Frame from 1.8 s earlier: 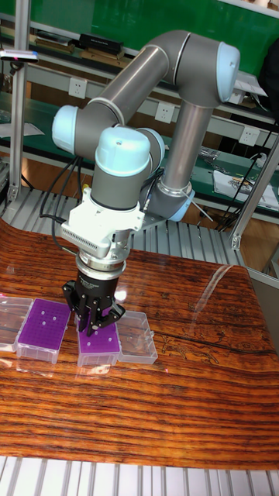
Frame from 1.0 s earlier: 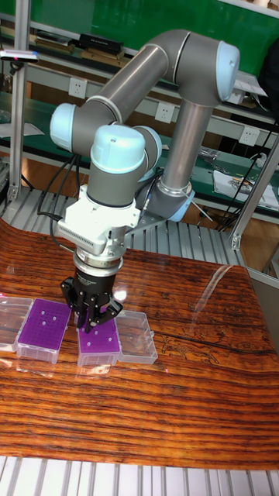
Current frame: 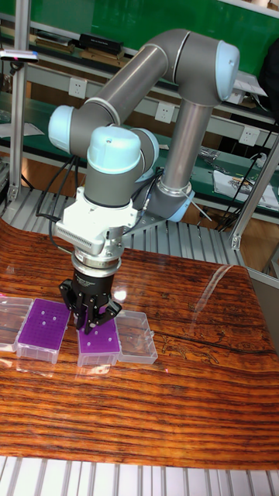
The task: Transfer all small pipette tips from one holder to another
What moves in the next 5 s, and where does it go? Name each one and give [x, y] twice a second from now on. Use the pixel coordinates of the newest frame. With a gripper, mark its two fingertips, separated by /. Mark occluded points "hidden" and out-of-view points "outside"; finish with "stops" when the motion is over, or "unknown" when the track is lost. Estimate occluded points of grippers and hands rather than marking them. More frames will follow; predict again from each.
black two-finger gripper: [78, 329]/[86, 333] [78, 329]/[85, 333] [78, 330]/[83, 333] [78, 331]/[82, 333] [77, 332]/[80, 334] [76, 333]/[80, 335] [78, 332]/[82, 335] [84, 329]/[90, 333] [89, 326]/[99, 331] [92, 333]/[102, 337] [92, 332]/[102, 336]

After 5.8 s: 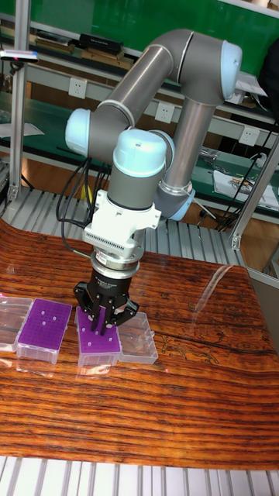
purple tip holder with clear lid: [115, 336] [115, 336] [115, 336] [115, 336] [114, 336] [113, 336] [111, 336] [109, 335] [106, 334] stops
small clear pipette tip: [97, 333] [97, 333] [97, 333] [96, 333] [95, 333] [93, 333] [91, 332] [89, 328] [87, 323] [83, 319] [76, 316]
small clear pipette tip: [89, 344] [89, 344] [89, 344] [89, 344] [88, 344] [86, 343] [85, 343] [82, 341] [80, 339] stops
black two-finger gripper: [92, 331]/[102, 335] [92, 332]/[101, 336] [92, 334]/[100, 337] [91, 334]/[99, 338] [90, 334]/[97, 337] [90, 334]/[95, 336] [88, 333]/[93, 334] [86, 327]/[91, 329] [84, 322]/[88, 323] [81, 316]/[85, 318] [74, 313]/[78, 315]

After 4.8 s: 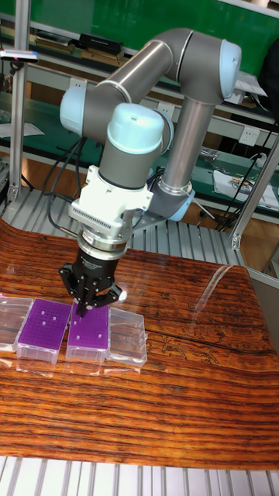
small clear pipette tip: [80, 317] [70, 316] [61, 315] [55, 321] [51, 328] [48, 332] [47, 334] hidden hidden hidden hidden
black two-finger gripper: [78, 314]/[82, 316] [68, 313]/[72, 315] [58, 312]/[63, 314] [53, 318]/[57, 320] [48, 326]/[53, 327] [45, 330]/[50, 332] [45, 332]/[50, 334] [46, 331]/[53, 332] [47, 329]/[55, 331] [56, 329]/[64, 331] [66, 328]/[75, 330]

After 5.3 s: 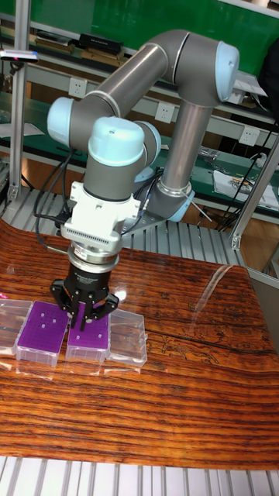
small clear pipette tip: [78, 337] [78, 337] [78, 337] [78, 337] [78, 337] [78, 337] [78, 337] [75, 338] [73, 338] [73, 337] [70, 332]
black two-finger gripper: [72, 328]/[82, 330] [72, 331]/[81, 334] [72, 336]/[81, 339] [71, 340]/[80, 343] [72, 340]/[80, 343] [72, 340]/[81, 343] [73, 339]/[80, 342] [71, 339]/[78, 341] [70, 338]/[75, 340] [70, 336]/[75, 337] [68, 330]/[73, 332]

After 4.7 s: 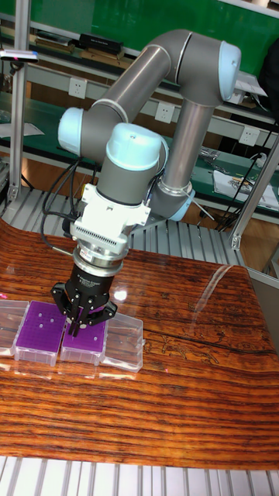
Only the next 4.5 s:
purple tip holder with clear lid: [102, 337] [102, 337] [102, 337] [102, 337] [102, 337] [102, 337] [102, 337] [104, 337] [106, 337] [107, 336]
purple tip holder with clear lid: [29, 331] [29, 331] [29, 331] [29, 331] [29, 331] [29, 331] [30, 331] [31, 332] [33, 333] [34, 333]
small clear pipette tip: [73, 336] [69, 330] [64, 324] [54, 323] [51, 325] [50, 329] [50, 331] [52, 333] [53, 335] [55, 336]
black two-finger gripper: [70, 334]/[75, 336] [67, 327]/[71, 329] [62, 321]/[66, 323] [52, 319]/[57, 321] [48, 322]/[53, 324] [47, 325]/[52, 327] [47, 328]/[52, 330] [49, 331]/[54, 332] [50, 333]/[56, 335] [52, 335]/[57, 336]

